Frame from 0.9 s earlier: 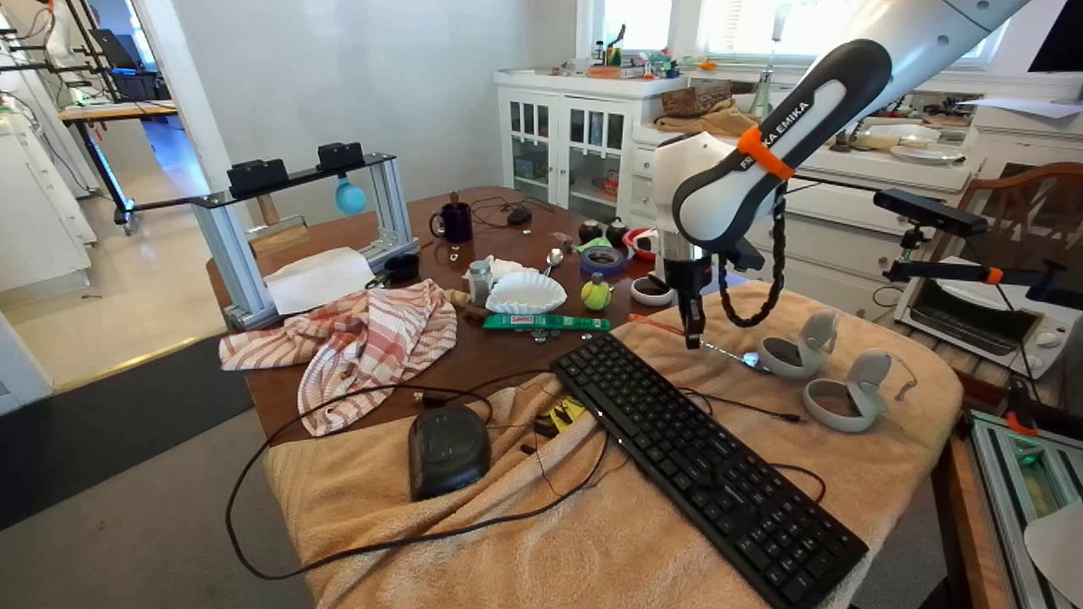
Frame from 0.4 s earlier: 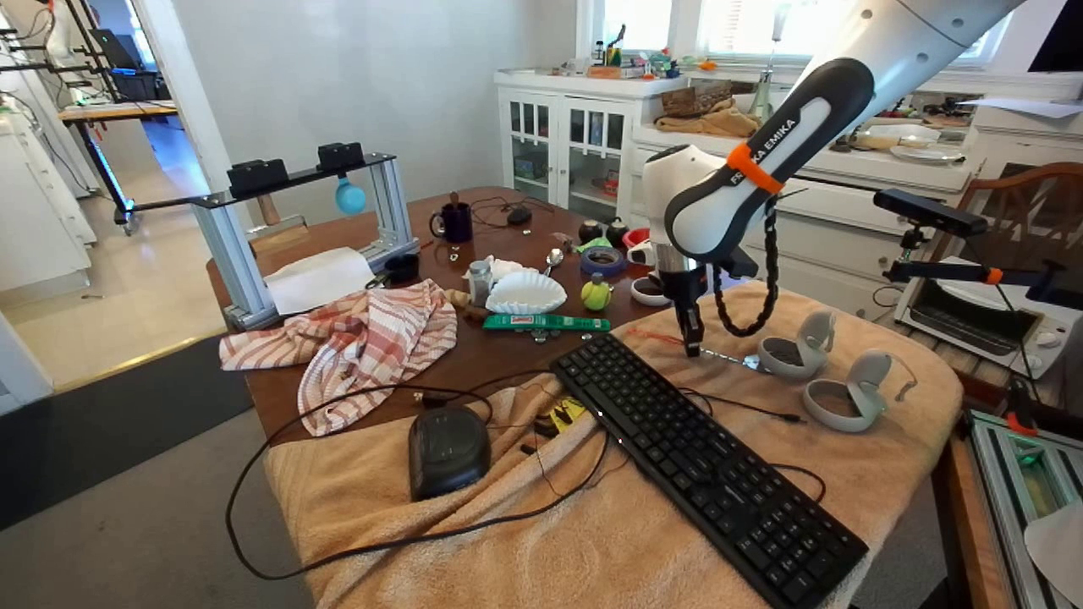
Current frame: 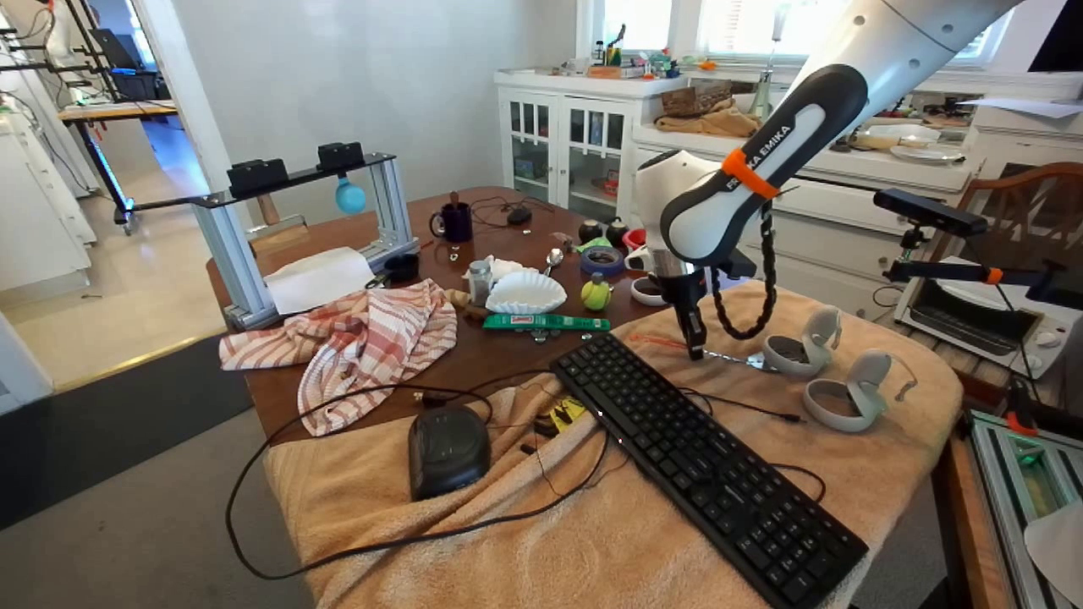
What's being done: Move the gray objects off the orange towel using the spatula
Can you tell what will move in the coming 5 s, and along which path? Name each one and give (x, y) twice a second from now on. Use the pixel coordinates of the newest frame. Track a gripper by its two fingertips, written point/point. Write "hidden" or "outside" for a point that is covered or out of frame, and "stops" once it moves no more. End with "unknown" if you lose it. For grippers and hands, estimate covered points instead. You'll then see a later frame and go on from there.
spatula with orange handle: (724, 355) (733, 355) (736, 355) (726, 339) (702, 316) (699, 318) (694, 318) (685, 314) (684, 327) (682, 341) (685, 346)
gray VR controller: (804, 345) (832, 340) (850, 343) stops
gripper: (695, 355)/(697, 357) (700, 359)/(702, 362) (700, 359)/(702, 361) (693, 341)/(695, 344) (674, 314)/(675, 316) (671, 314)/(671, 317) (665, 310)/(664, 312) (657, 301)/(656, 303) (646, 307)/(645, 309) (647, 324)/(647, 326) (651, 337)/(650, 338)

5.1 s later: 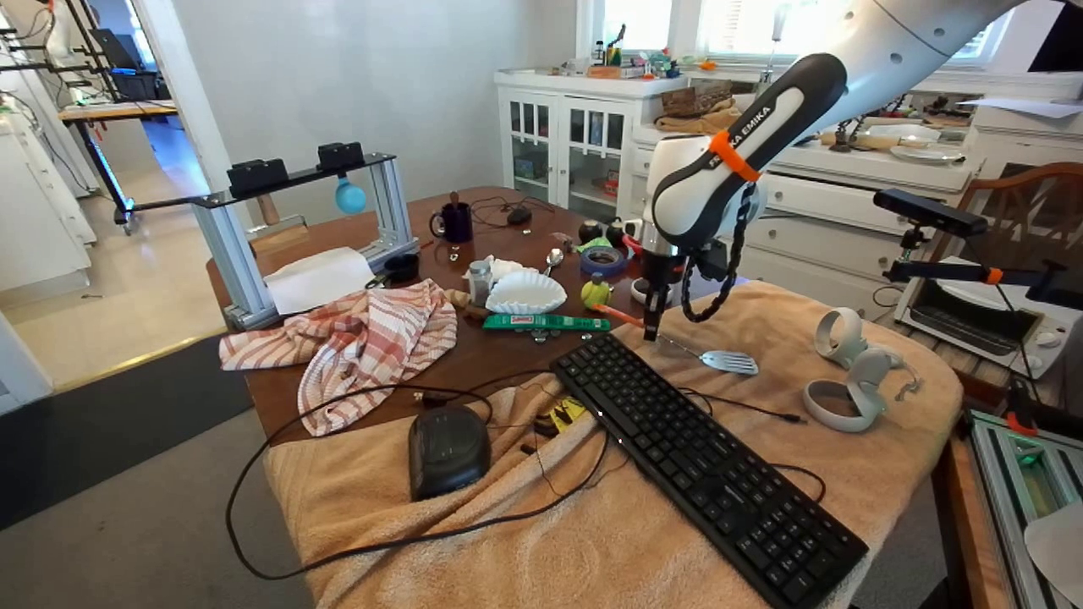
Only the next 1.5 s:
gripper: (650, 337)/(650, 339) (652, 342)/(651, 344) (651, 334)/(651, 343) (658, 287)/(657, 311)

